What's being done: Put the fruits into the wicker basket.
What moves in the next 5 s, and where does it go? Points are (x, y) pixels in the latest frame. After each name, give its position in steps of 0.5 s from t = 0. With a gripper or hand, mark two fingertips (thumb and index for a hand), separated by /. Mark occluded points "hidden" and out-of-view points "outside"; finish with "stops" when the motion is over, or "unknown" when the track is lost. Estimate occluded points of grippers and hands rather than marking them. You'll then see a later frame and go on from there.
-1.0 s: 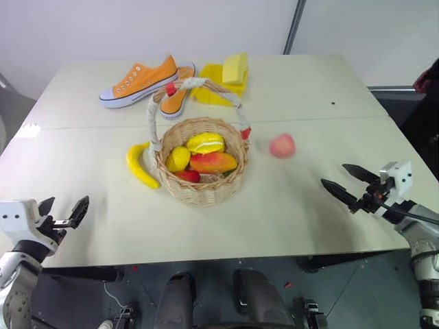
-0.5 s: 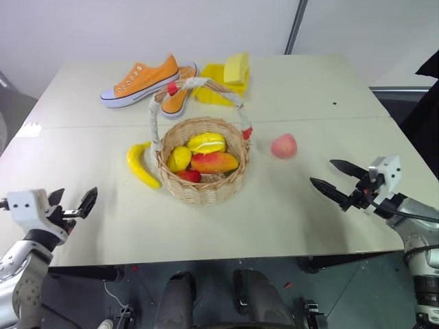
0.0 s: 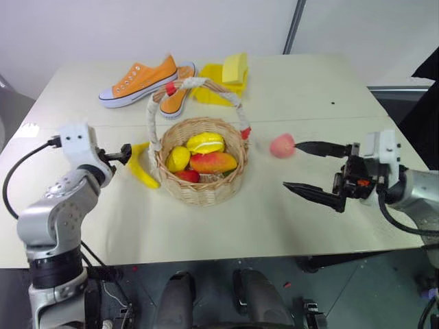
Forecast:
yellow banana: (140, 166) (137, 166) (134, 167) (154, 150) (200, 138) (198, 147) (192, 147) (192, 147) (186, 147) (186, 147) (195, 140)
pink peach: (283, 146) (283, 146) (283, 146) (283, 146) (283, 146) (283, 146) (285, 147) (292, 141) (210, 144) (206, 178) (214, 171)
wicker basket: (201, 149) (201, 149) (201, 149) (201, 149) (201, 149) (201, 149) (201, 149) (201, 149) (201, 149) (200, 150) (208, 143)
left gripper: (100, 147)/(130, 144) (114, 159)/(135, 156) (123, 169)/(136, 168) (139, 151)/(155, 154) (182, 137)/(200, 145) (188, 134)/(212, 147) (194, 160)/(212, 186) (189, 161)/(207, 187) (156, 158)/(175, 181) (155, 158)/(176, 181) (163, 153)/(183, 177)
right gripper: (283, 183)/(294, 145) (260, 200)/(266, 154) (246, 215)/(248, 165) (246, 202)/(250, 156) (247, 189)/(252, 145) (254, 165)/(269, 130) (273, 146)/(294, 135) (279, 145)/(299, 131) (196, 156)/(217, 130) (199, 162)/(218, 131) (249, 136)/(269, 119)
human hand: outside outside (419, 107)/(424, 113) (416, 109)/(420, 117) (414, 108)/(418, 117) (400, 106)/(402, 112) (387, 97)/(394, 104) (379, 95)/(383, 102) (373, 95)/(378, 102) (386, 99)/(388, 106) (400, 106)/(403, 113)

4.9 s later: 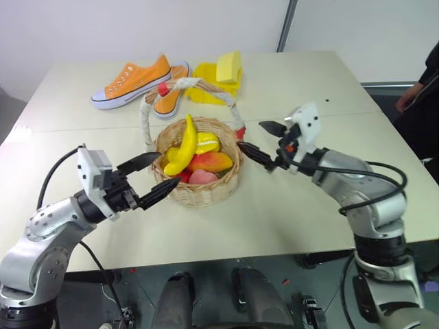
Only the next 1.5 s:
yellow banana: (183, 147) (245, 114) (335, 95) (337, 112)
pink peach: (203, 179) (255, 141) (316, 118) (322, 125)
wicker basket: (195, 150) (260, 115) (335, 97) (342, 102)
left gripper: (161, 154)/(181, 178) (169, 152)/(189, 177) (178, 150)/(198, 174) (174, 151)/(195, 173)
right gripper: (237, 142)/(259, 123) (301, 114)/(312, 106) (366, 109)/(376, 105) (364, 117)/(389, 115)
human hand: (396, 105)/(400, 112) (413, 110)/(417, 117) outside (420, 105)/(426, 109)

